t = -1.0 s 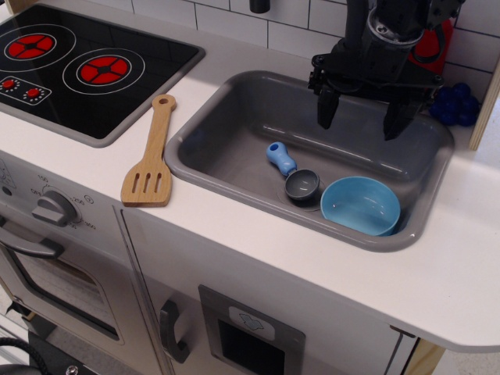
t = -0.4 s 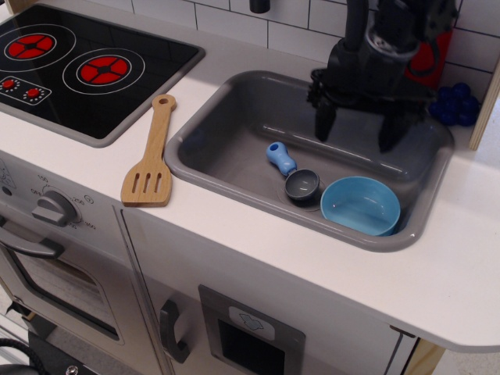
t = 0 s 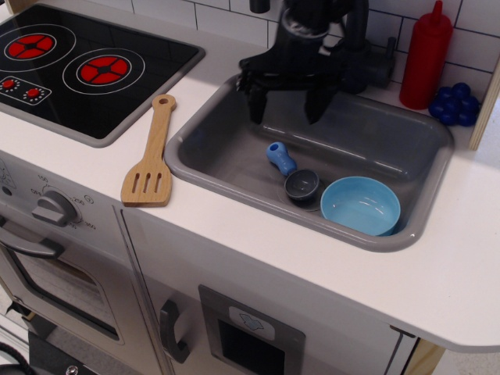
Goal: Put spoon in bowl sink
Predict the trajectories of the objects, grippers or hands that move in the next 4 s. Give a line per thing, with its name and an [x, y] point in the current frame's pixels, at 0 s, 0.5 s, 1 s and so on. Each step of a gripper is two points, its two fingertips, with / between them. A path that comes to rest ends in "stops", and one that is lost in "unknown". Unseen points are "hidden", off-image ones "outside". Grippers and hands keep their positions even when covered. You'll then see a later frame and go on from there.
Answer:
blue-handled gray spoon: [293, 172] [293, 172] [294, 172] [292, 169] [274, 155] [271, 131] [302, 158] [334, 185] [351, 203]
black robot gripper: [257, 123]/[312, 123] [259, 143]/[312, 141] [261, 162]/[312, 159] [269, 168]/[308, 165] [257, 159]/[284, 155] [252, 135]/[280, 128] [277, 156]/[313, 148] [302, 176]/[345, 167] [316, 193]/[369, 184]

